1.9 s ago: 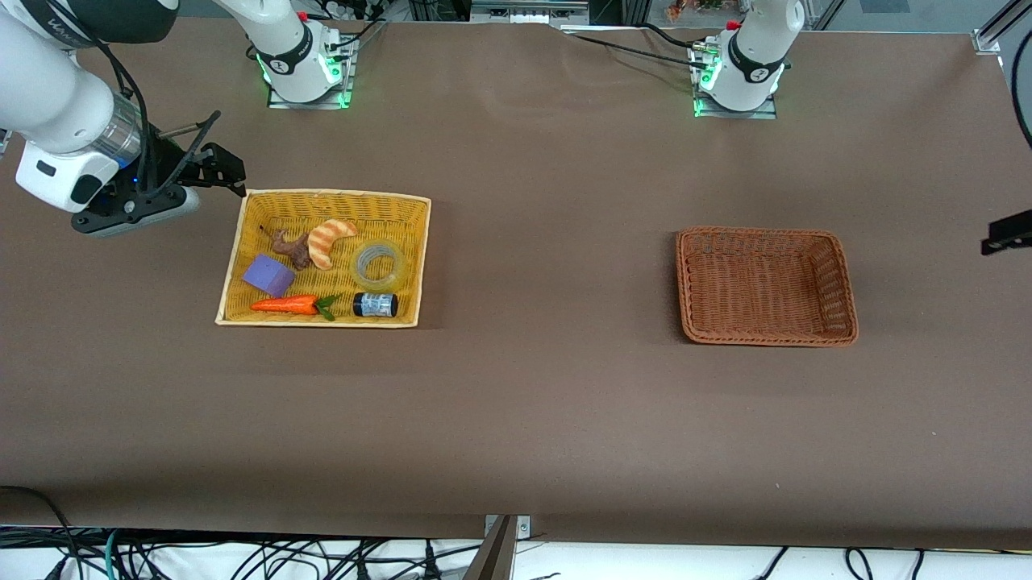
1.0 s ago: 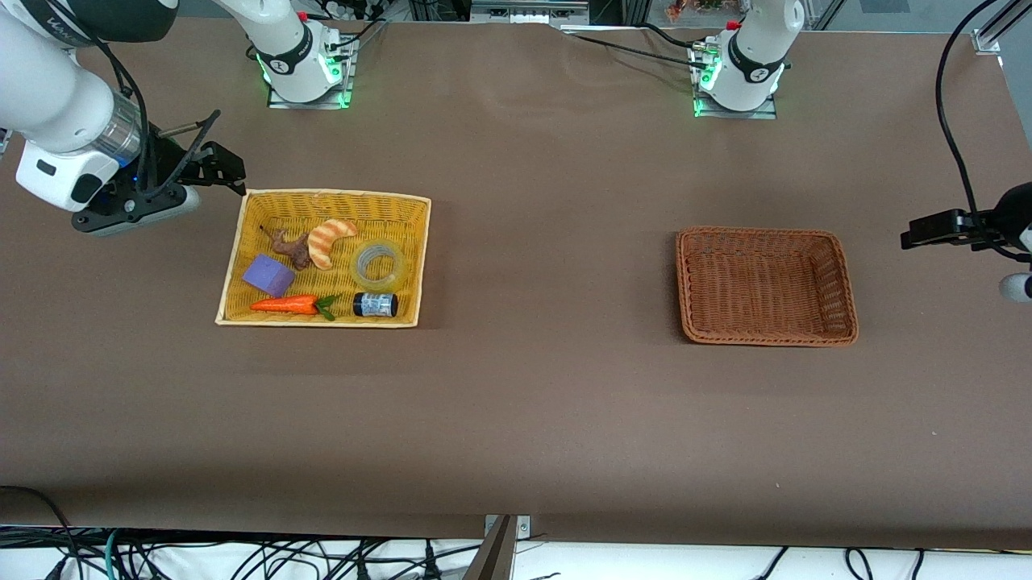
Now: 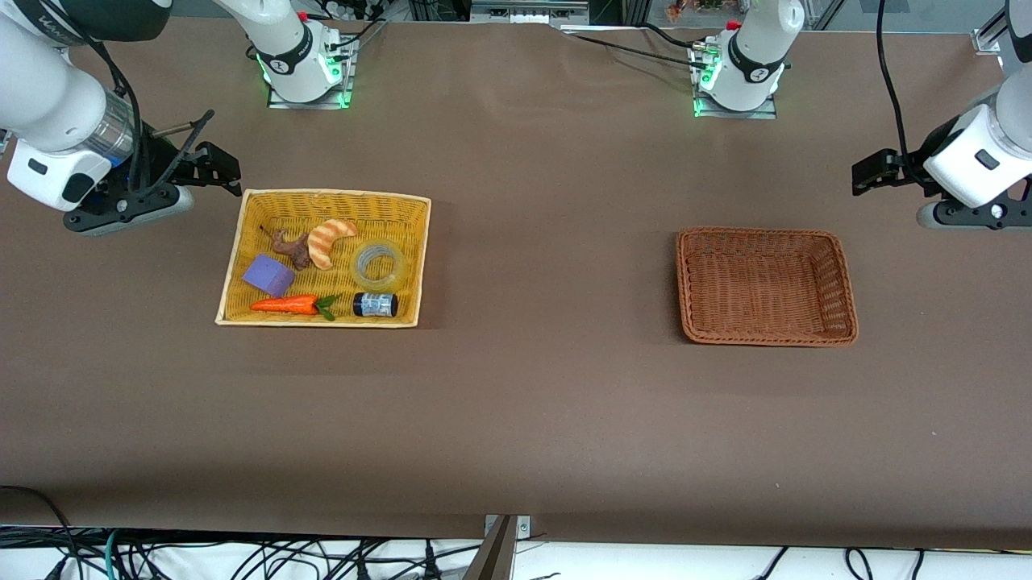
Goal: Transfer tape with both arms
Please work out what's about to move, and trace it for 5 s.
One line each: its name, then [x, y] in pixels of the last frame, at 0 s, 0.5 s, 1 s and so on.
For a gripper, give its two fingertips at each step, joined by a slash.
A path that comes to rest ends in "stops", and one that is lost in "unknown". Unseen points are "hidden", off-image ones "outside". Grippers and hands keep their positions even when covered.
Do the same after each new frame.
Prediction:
yellow tape roll: [377, 267] [377, 267] [377, 267] [377, 267] [377, 267] [377, 267] [377, 267] [434, 257] [496, 246] [564, 244] [581, 250]
robot's left gripper: [856, 188]/[921, 190] [848, 181]/[910, 182] [847, 180]/[908, 182] [851, 182]/[912, 183] [847, 182]/[908, 183] [847, 182]/[908, 183] [847, 182]/[908, 183] [847, 182]/[908, 183] [846, 182]/[907, 184] [841, 192]/[900, 193] [818, 243]/[873, 244]
robot's right gripper: [177, 209]/[236, 192] [176, 208]/[236, 191] [175, 208]/[234, 191] [184, 210]/[242, 194] [274, 249]/[323, 237] [318, 264]/[360, 254] [341, 269]/[365, 264] [348, 267]/[358, 265] [406, 246]/[417, 244] [537, 241]/[547, 242] [552, 250]/[571, 252]

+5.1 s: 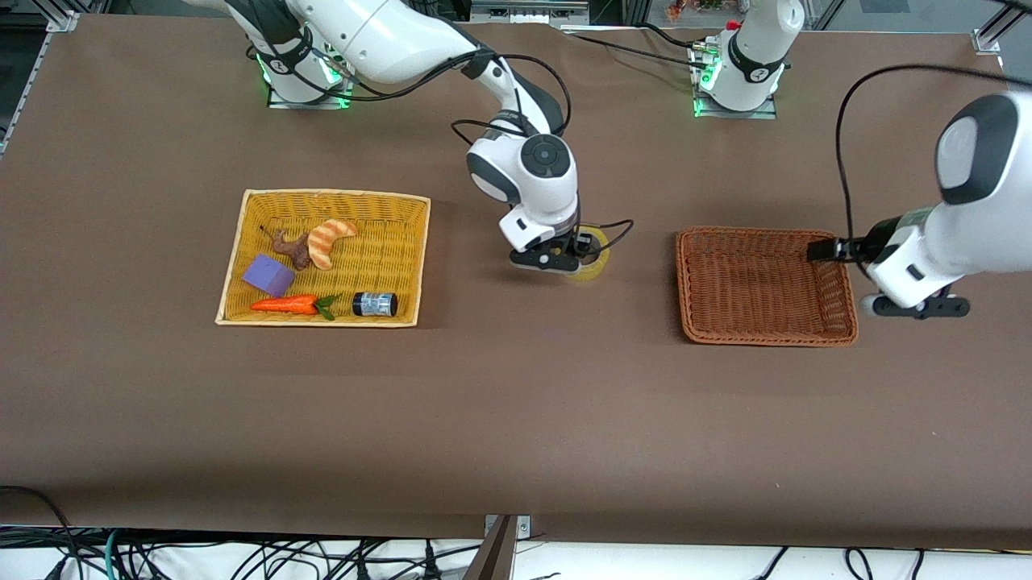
yellow tape roll: [582, 251] [582, 251] [582, 251] [582, 251] [583, 249] [583, 244] [580, 242] [580, 242] [580, 242] [586, 249] [641, 258]
robot's left gripper: [811, 254]/[864, 255] [715, 290]/[763, 288] [619, 282]/[661, 276] [591, 273]/[633, 266] [581, 260]/[620, 254] [583, 258]/[622, 252] [580, 248]/[620, 243] [580, 244]/[620, 239] [579, 238]/[618, 235] [598, 248]/[611, 247] [621, 251]/[632, 250]
robot's right gripper: [545, 254]/[569, 258] [422, 263]/[474, 262] [254, 213]/[311, 203] [182, 187]/[240, 175] [158, 176]/[220, 165] [146, 177]/[209, 167] [143, 178]/[207, 168] [120, 178]/[186, 171] stops

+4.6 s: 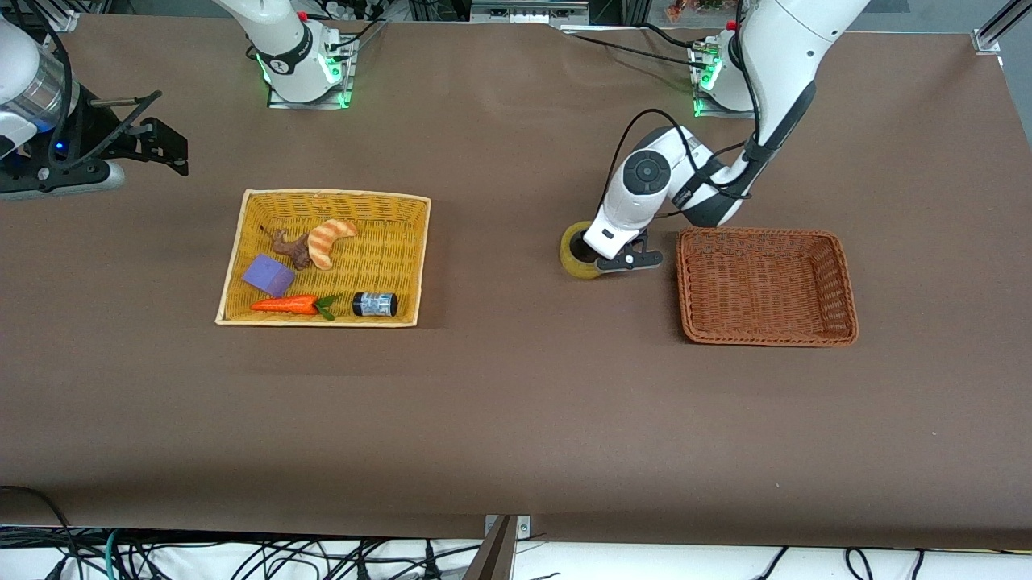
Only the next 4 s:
yellow tape roll: [587, 250] [650, 260] [713, 270] [758, 279] [752, 285] [746, 291] stops
robot's left gripper: [601, 250]/[611, 249] [630, 249]/[641, 248] [764, 270]/[775, 273] [773, 290]/[784, 294] [761, 295]/[771, 299] [750, 286]/[787, 298] [803, 254]/[858, 260] [874, 187]/[940, 187] [874, 174]/[938, 177]

